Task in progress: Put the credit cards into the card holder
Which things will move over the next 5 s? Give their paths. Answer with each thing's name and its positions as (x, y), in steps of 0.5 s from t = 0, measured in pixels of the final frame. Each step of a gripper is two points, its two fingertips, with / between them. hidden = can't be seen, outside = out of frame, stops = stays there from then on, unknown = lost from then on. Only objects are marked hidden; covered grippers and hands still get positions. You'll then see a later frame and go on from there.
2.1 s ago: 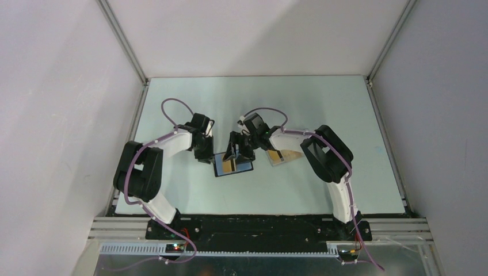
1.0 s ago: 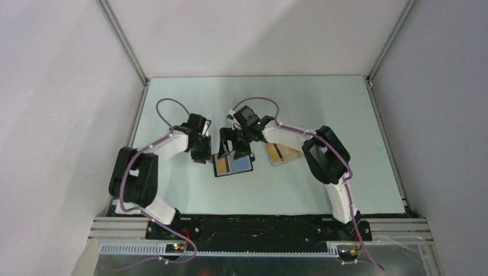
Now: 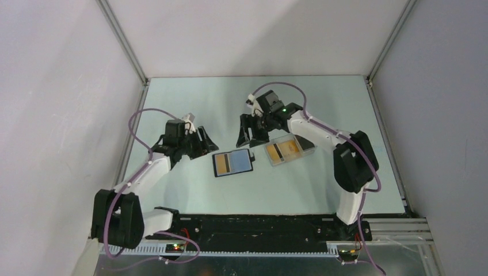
robot's left gripper: (207, 152)/(217, 148) (211, 157)/(215, 155) (213, 163)/(217, 160) (214, 161)/(217, 160) (213, 159)/(216, 158) (208, 162)/(212, 161) (212, 160)/(215, 158) (216, 162)/(217, 162) (217, 160)/(218, 160) (221, 154)/(221, 154) (224, 154)/(224, 154)
robot's right gripper: (237, 146)/(249, 146) (224, 162)/(231, 163) (224, 164)/(230, 165) (224, 163)/(229, 165) (225, 163)/(228, 164) (224, 162)/(227, 163) (225, 162)/(227, 163) (227, 163)/(229, 164) (226, 163)/(229, 164) (224, 156)/(234, 159) (232, 144)/(242, 148)

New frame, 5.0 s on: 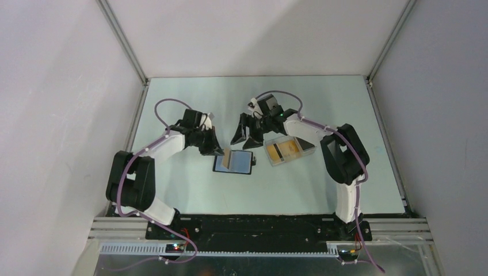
robot's left gripper: (224, 154)/(224, 154) (238, 152)/(238, 152) (220, 155)/(226, 152) (216, 157)/(219, 155) (219, 160)/(222, 159) (222, 160)/(224, 159) (225, 159)/(227, 159) (226, 159)/(227, 159) (232, 156)/(234, 156) (229, 155)/(233, 153) (219, 158)/(223, 156)
robot's right gripper: (231, 144)/(242, 148) (246, 126)/(257, 131) (236, 143)/(248, 146) (226, 160)/(233, 162) (227, 160)/(232, 161) (228, 162)/(233, 164) (233, 162)/(240, 163) (250, 165)/(254, 164) (254, 170)/(257, 169) (253, 170)/(256, 170) (237, 154)/(246, 155)

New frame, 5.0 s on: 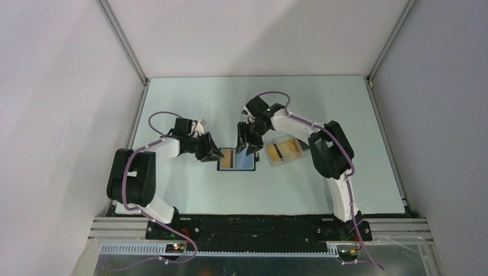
robot's right gripper: (237, 154)/(246, 155) (239, 149)/(250, 149) (235, 145)/(243, 146) (229, 160)/(236, 161) (226, 160)/(231, 162) (227, 160)/(229, 161) (227, 158)/(227, 159) (224, 154)/(228, 157) (227, 154)/(227, 154) (225, 154)/(228, 156) (226, 152)/(234, 155)

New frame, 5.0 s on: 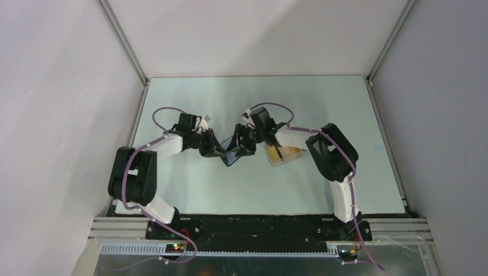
robot's left gripper: (225, 154)/(226, 153) (225, 153)/(227, 151) (225, 153)/(227, 152) (225, 153)/(227, 151) (225, 153)/(227, 151) (225, 153)/(228, 151) (224, 153)/(228, 150) (220, 156)/(228, 151) (213, 157)/(225, 151) (203, 147)/(219, 142) (239, 144)/(252, 140)
robot's right gripper: (226, 152)/(235, 156) (229, 156)/(238, 157) (228, 151)/(234, 152) (232, 158)/(236, 158) (231, 157)/(235, 157) (230, 156)/(234, 156) (230, 154)/(234, 154) (232, 152)/(236, 152) (235, 152)/(242, 152) (239, 131)/(252, 131) (282, 140)/(292, 141)

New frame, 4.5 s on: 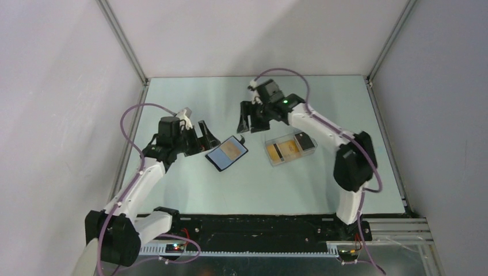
robot's left gripper: (203, 147)/(219, 142) (238, 144)/(251, 140) (262, 148)/(274, 145) (262, 148)/(273, 145) (261, 148)/(271, 145) (260, 148)/(270, 145) (264, 149)/(269, 148) (262, 151)/(265, 150) stops
robot's right gripper: (239, 132)/(251, 131) (282, 140)/(292, 141) (281, 150)/(288, 152) (276, 149)/(280, 149) (277, 148)/(277, 148) (273, 150)/(274, 150) (273, 145)/(286, 147) (272, 152)/(281, 152) (276, 151)/(282, 150) (283, 151)/(288, 150) (276, 147)/(281, 147)

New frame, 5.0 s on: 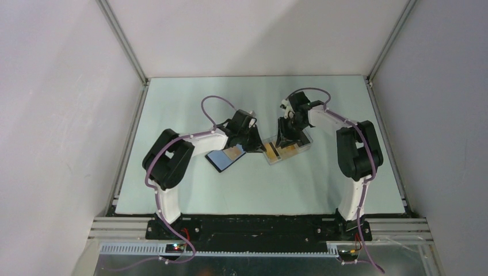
robot's right gripper: (276, 147)/(281, 147) (271, 152)/(278, 151) (272, 152)/(281, 150) (275, 152)/(281, 151) (275, 152)/(278, 152) (276, 152)/(277, 152) (276, 151)/(276, 151) (274, 150)/(274, 150) (273, 151)/(276, 151) (270, 153)/(277, 153) (267, 153)/(278, 153)

